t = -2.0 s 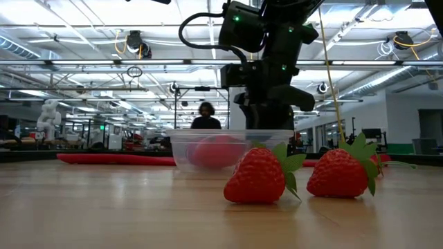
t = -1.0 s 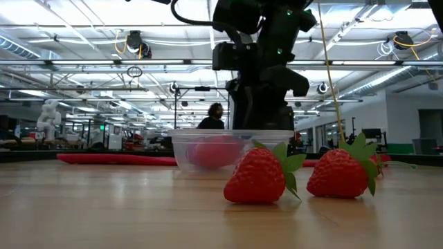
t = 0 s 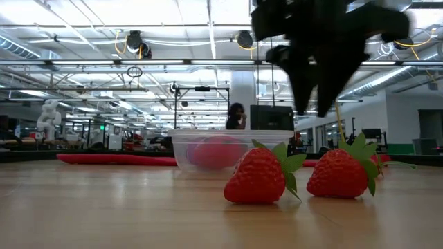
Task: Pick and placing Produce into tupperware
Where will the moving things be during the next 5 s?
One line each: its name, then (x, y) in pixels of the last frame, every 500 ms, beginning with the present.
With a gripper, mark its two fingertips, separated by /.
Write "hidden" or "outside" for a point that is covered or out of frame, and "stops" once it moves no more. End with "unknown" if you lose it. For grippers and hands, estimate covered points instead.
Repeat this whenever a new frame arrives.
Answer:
red toy cherries: (376, 167) (376, 167) (376, 167) (376, 167) (376, 167) (376, 167) hidden (252, 75) (249, 100) (248, 120) (250, 129)
robot's right gripper: (324, 117)/(306, 114) (364, 124)/(340, 120) (373, 144)/(353, 142) (384, 159)/(364, 155) (386, 176)/(366, 170) (382, 175)/(368, 172) (372, 158)/(362, 156) (270, 75)/(266, 81) (248, 118)/(246, 120) (249, 124)/(246, 126) (250, 133)/(247, 135)

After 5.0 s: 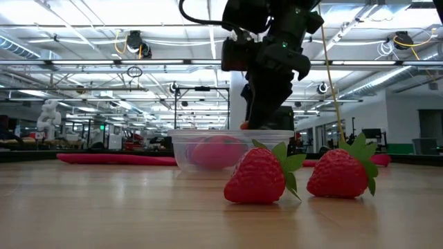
red toy cherries: (250, 129) (256, 141) hidden hidden hidden hidden hidden hidden hidden hidden hidden
robot's right gripper: (250, 133)/(247, 135) (253, 147)/(251, 147) (256, 154)/(253, 155) (256, 154)/(252, 154) (254, 152)/(248, 154) (254, 110)/(248, 117) (365, 0)/(328, 34) outside/(424, 60) outside outside outside

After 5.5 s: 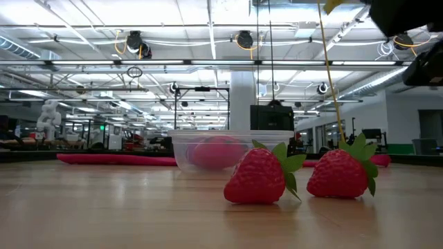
robot's right gripper: outside outside outside outside outside outside outside outside outside outside outside/(424, 154)

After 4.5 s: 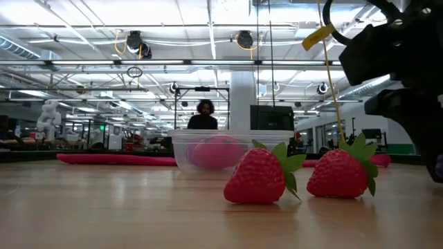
purple toy grapes: (442, 167) (437, 165) (432, 164) (431, 163) (432, 164) (433, 164) (433, 164) (433, 163) (435, 162) stops
robot's right gripper: outside outside/(424, 154) outside/(425, 145) outside/(430, 146) outside/(435, 157) outside/(432, 157) outside/(440, 158) outside/(436, 161) outside/(429, 160) outside/(433, 163) outside

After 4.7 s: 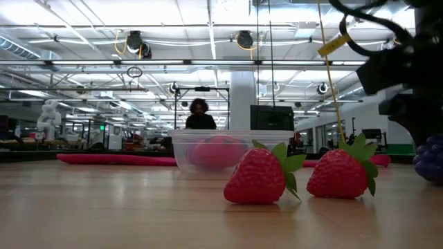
purple toy grapes: (434, 159) (434, 159) (435, 159) (435, 159) (433, 159) (413, 138) (366, 98) (298, 65) (253, 97) (244, 118) (243, 123)
robot's right gripper: outside outside outside/(435, 181) outside/(421, 180) outside/(420, 180) outside/(418, 176) (376, 95)/(352, 111) (287, 59)/(276, 76) (245, 101)/(243, 107) (252, 133)/(248, 136) (250, 136)/(247, 139)

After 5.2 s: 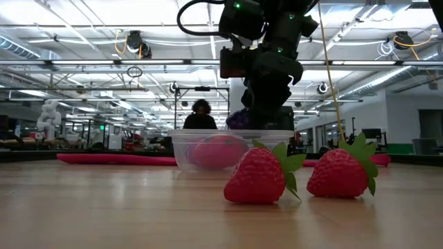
purple toy grapes: (243, 124) (245, 127) (247, 130) (249, 133) (259, 147) stops
robot's right gripper: (251, 137)/(248, 140) (256, 142)/(252, 144) (253, 141)/(248, 143) (252, 141)/(247, 142) (252, 141)/(246, 142) (245, 104)/(239, 111) (291, 54)/(270, 82) (342, 87)/(305, 113) (350, 47)/(293, 84) (354, 148)/(304, 155) (352, 153)/(302, 162)

